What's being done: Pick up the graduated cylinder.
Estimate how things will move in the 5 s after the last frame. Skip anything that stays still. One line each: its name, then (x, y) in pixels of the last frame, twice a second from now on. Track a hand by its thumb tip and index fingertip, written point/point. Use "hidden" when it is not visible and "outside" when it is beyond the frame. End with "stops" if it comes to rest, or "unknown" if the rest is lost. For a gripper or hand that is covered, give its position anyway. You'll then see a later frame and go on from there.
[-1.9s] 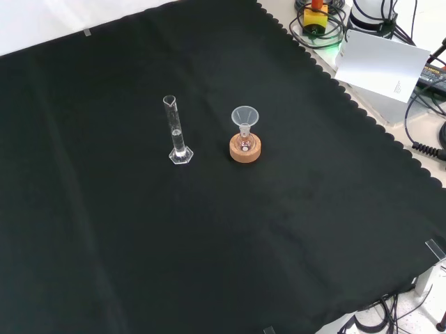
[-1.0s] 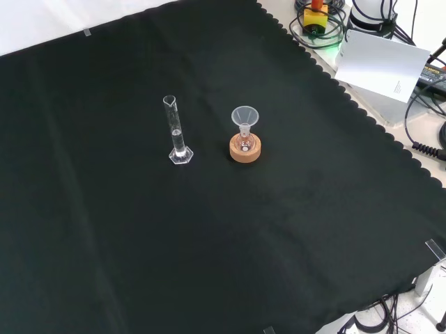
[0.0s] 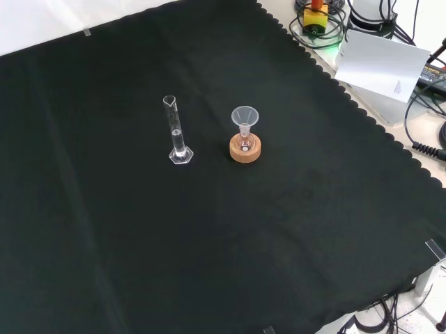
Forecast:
five-fingered robot hand: outside outside outside (180, 24)/(132, 13) (197, 90)/(151, 86) (198, 104)/(148, 99) (196, 115)/(145, 108) (194, 119)/(147, 114) (192, 123)/(148, 119) (191, 126)/(150, 125) (191, 129)/(152, 128)

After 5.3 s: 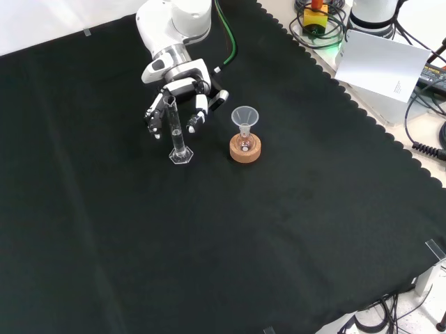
glass graduated cylinder: (176, 131) (176, 131) (176, 131) (176, 131) (175, 131) (174, 126) (173, 121) (174, 111) (175, 100) (180, 90) (189, 80)
five-fingered robot hand: (191, 130)/(153, 130) (190, 132)/(153, 133) (189, 135)/(154, 136) (187, 134)/(155, 136) (184, 134)/(157, 135) (183, 130)/(159, 131) (181, 127)/(161, 126) (183, 119)/(163, 117) (185, 109)/(165, 107) (190, 100)/(170, 98) (199, 90)/(179, 89)

